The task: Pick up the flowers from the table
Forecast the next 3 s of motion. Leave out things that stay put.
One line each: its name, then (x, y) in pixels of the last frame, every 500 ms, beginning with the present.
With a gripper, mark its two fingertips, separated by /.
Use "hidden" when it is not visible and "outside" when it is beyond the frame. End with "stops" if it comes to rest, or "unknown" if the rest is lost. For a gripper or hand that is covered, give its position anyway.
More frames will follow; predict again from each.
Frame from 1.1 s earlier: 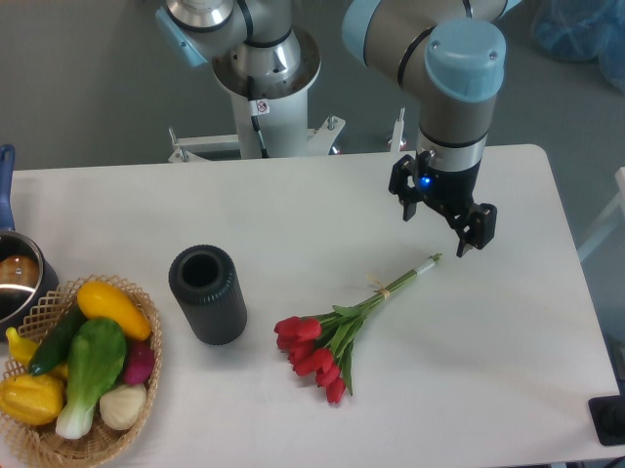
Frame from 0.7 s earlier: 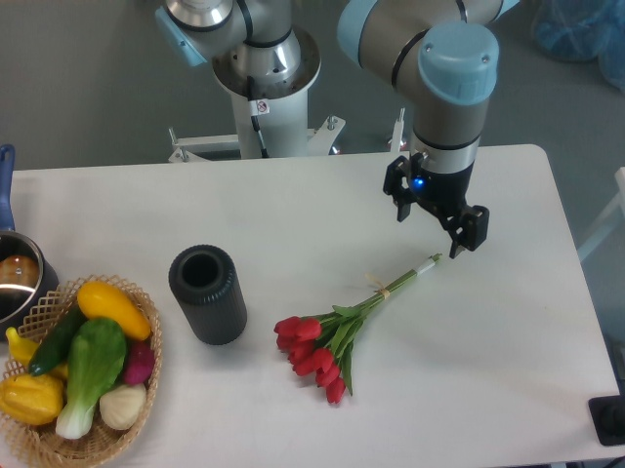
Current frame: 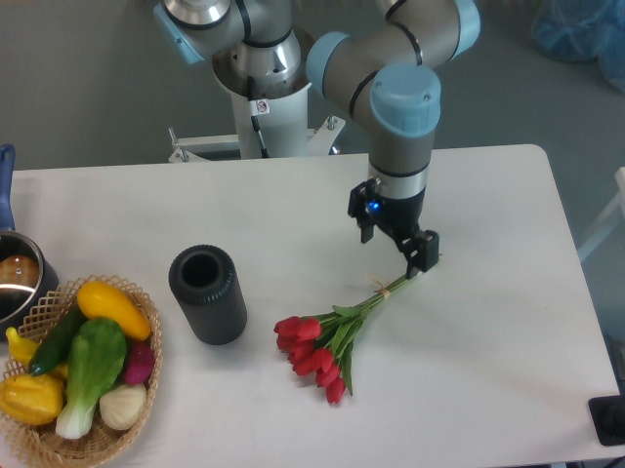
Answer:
bunch of red tulips: (343, 327) (343, 327) (343, 327) (344, 329) (349, 332) (367, 323) (387, 304)
gripper: (413, 271)/(371, 239) (376, 316)/(340, 280) (367, 335)/(331, 300) (356, 344)/(321, 310) (344, 341)/(339, 338) (359, 330)/(359, 330) (379, 297)/(379, 297)

